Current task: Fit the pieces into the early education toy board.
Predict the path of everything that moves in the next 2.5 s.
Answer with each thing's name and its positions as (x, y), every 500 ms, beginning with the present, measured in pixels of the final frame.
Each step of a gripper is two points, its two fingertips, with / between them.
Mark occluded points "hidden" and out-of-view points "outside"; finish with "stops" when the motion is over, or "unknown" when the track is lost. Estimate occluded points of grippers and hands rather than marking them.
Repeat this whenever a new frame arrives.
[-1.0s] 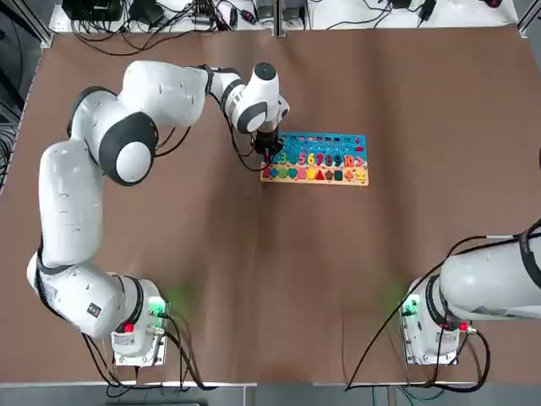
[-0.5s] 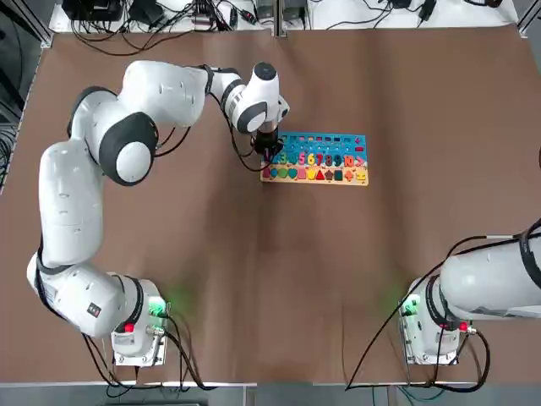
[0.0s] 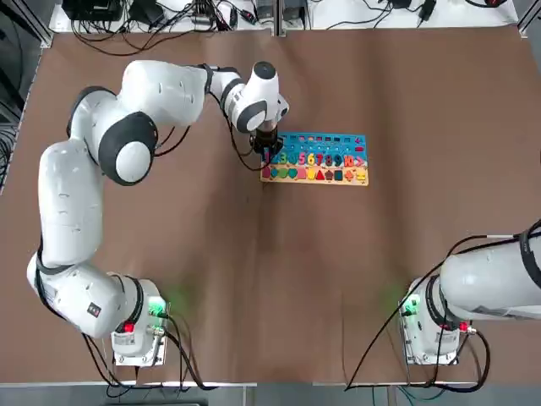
left gripper: (263, 157)/(271, 157) (249, 126)/(267, 126) (191, 46)/(218, 45) outside outside outside

